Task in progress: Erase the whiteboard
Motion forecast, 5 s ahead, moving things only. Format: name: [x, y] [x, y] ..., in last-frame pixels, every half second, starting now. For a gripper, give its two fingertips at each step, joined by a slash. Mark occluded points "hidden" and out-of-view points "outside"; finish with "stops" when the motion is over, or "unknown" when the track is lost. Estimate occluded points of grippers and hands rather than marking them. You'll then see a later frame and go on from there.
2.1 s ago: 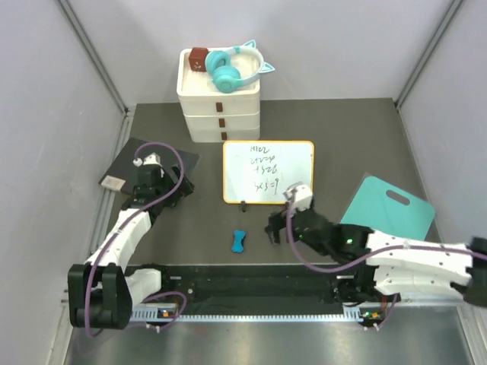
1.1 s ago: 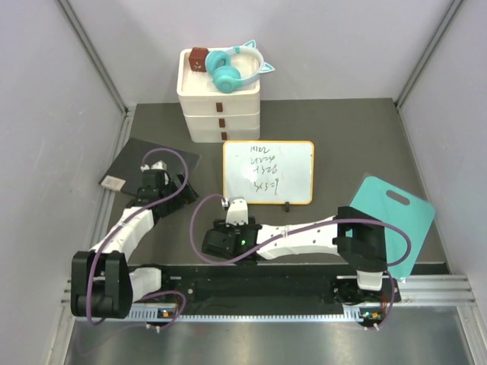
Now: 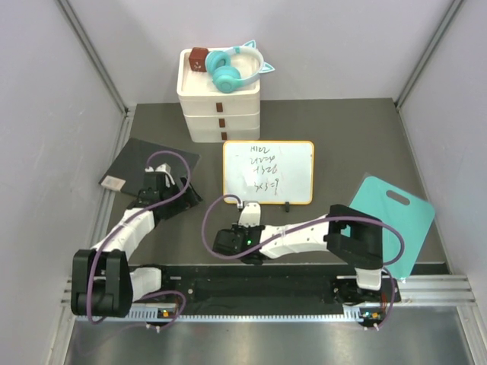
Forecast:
blue bone-shaped eraser: hidden hidden hidden [269, 184] hidden hidden hidden [237, 178] hidden [276, 172] [276, 178]
robot's left gripper: [181, 210]/[201, 200] [197, 202]/[211, 195] [214, 193]/[225, 189] [228, 177]/[237, 174] [241, 161]/[241, 161] [241, 164]/[241, 164] [235, 163]/[236, 163] [235, 164]/[236, 164] stops
robot's right gripper: [243, 238]/[244, 238] [273, 199]/[275, 198] [274, 187]/[275, 187] [270, 184]/[271, 183] [273, 180]/[274, 180] [283, 179]/[284, 179] [262, 173]/[263, 173] [240, 179]/[242, 179] [270, 172]/[271, 172] [277, 175]/[278, 175] [276, 179]/[277, 180]

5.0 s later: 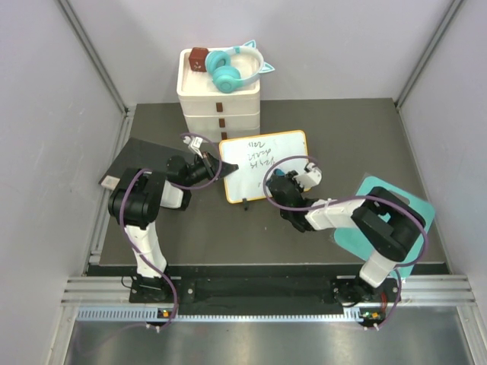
blue bone-shaped eraser: [276, 178] [278, 184] [282, 189] hidden hidden hidden hidden hidden hidden [239, 153] [251, 152]
robot's right gripper: [276, 179]/[277, 180] [276, 186]/[277, 187] [280, 192]/[281, 192] [267, 185]/[268, 185] [249, 182]/[250, 182] [277, 153]/[278, 153] [287, 147]/[288, 147] [267, 158]/[269, 158] [243, 147]/[244, 147] [235, 157]/[236, 157] [257, 154]/[258, 155]

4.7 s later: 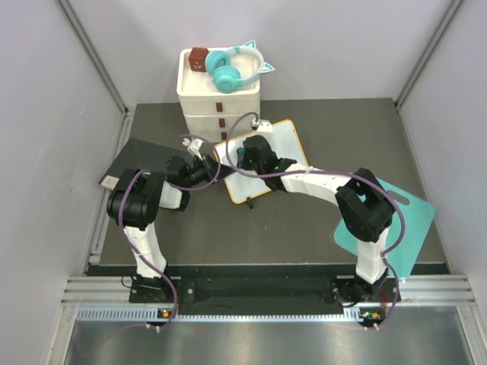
blue bone-shaped eraser: [244, 154] [257, 151] hidden hidden hidden hidden hidden hidden [266, 161] hidden hidden
robot's right gripper: [244, 157]/[246, 157] [257, 155]/[258, 155] [255, 157]/[257, 157] [252, 159]/[253, 159] [254, 156]/[255, 156] [271, 140]/[272, 140] [271, 141]/[272, 141] [239, 167]/[240, 167] [246, 166]/[247, 166] [292, 157]/[293, 157] [306, 169]/[307, 170]

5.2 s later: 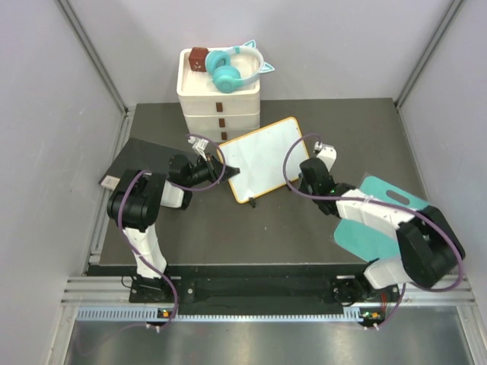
yellow-framed whiteboard: [265, 160] [265, 160] [265, 160] [264, 161] [262, 162] [260, 163] [259, 164] [257, 165] stops
blue bone-shaped eraser: hidden [287, 208] [279, 227] stops
robot's left gripper: [238, 171]/[239, 171] [238, 171]/[239, 171] [238, 172]/[239, 172] [237, 174]/[238, 174] [235, 175]/[237, 176] [234, 178]/[235, 178] [232, 180]/[233, 180] [228, 188]/[234, 188] [216, 190]/[224, 190] [215, 208]/[215, 208] [228, 228]/[228, 228]
robot's right gripper: [304, 180]/[305, 181] [286, 227]/[287, 227] [269, 225]/[291, 226] [273, 224]/[297, 225] [277, 218]/[302, 218] [280, 203]/[306, 205] [283, 188]/[308, 190] [283, 183]/[305, 186] [294, 181]/[305, 183] [304, 185]/[304, 185] [293, 181]/[293, 181]

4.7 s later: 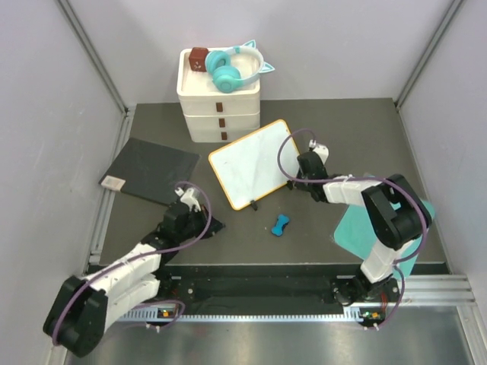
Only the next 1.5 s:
robot's left gripper: [224, 225]/[224, 225] [228, 223]/[228, 223] [221, 216]/[224, 215] [212, 193]/[234, 189]
robot's right gripper: [299, 180]/[299, 180] [288, 186]/[288, 186] [285, 198]/[285, 198] [293, 182]/[316, 186]

